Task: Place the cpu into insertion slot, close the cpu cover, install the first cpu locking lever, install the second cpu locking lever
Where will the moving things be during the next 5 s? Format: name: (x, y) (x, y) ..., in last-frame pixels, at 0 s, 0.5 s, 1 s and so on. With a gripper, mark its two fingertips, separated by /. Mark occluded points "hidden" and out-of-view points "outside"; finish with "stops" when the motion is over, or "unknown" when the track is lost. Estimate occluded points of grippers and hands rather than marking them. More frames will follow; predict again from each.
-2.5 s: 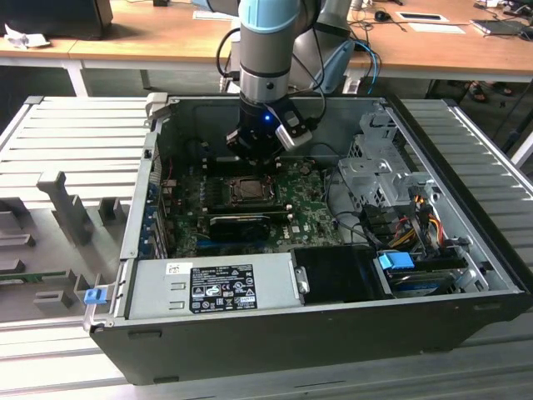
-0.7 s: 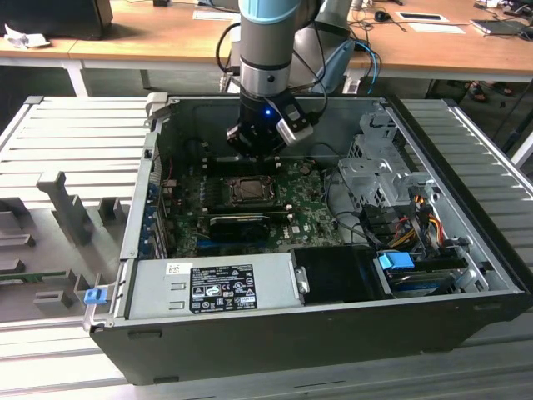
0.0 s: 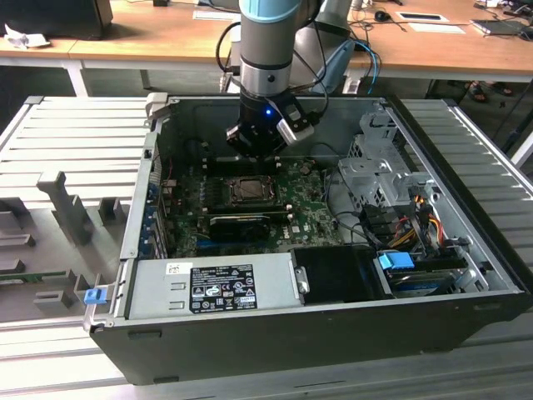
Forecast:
gripper: (259, 171)/(259, 171) (259, 172)/(259, 172) (260, 174)/(259, 174) (260, 174)/(260, 174) (260, 170)/(260, 170) (260, 170)/(260, 170) (261, 169)/(260, 169) (261, 168)/(261, 168) (262, 173)/(262, 173) (262, 176)/(262, 176) (261, 187)/(260, 187)

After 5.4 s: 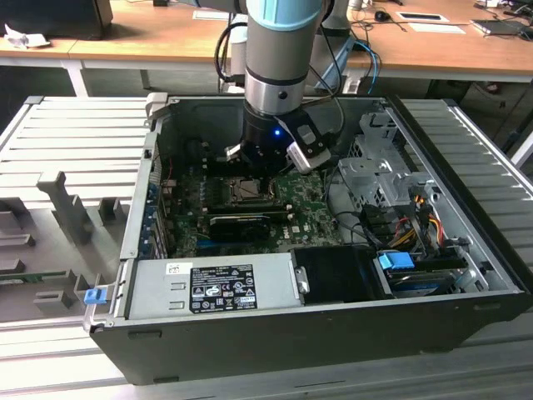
metal cpu locking lever: (271, 188) (271, 188) (271, 188) (271, 188) (271, 188) (271, 188) (271, 188) (271, 188) (267, 190) (263, 192) (259, 194)
gripper: (262, 191)/(262, 191) (262, 193)/(262, 193) (259, 189)/(259, 189) (257, 191)/(256, 191) (255, 195)/(255, 195) (252, 195)/(251, 195) (251, 195)/(251, 195) (251, 195)/(251, 195) (251, 196)/(251, 196) (246, 198)/(246, 198) (236, 201)/(236, 201)

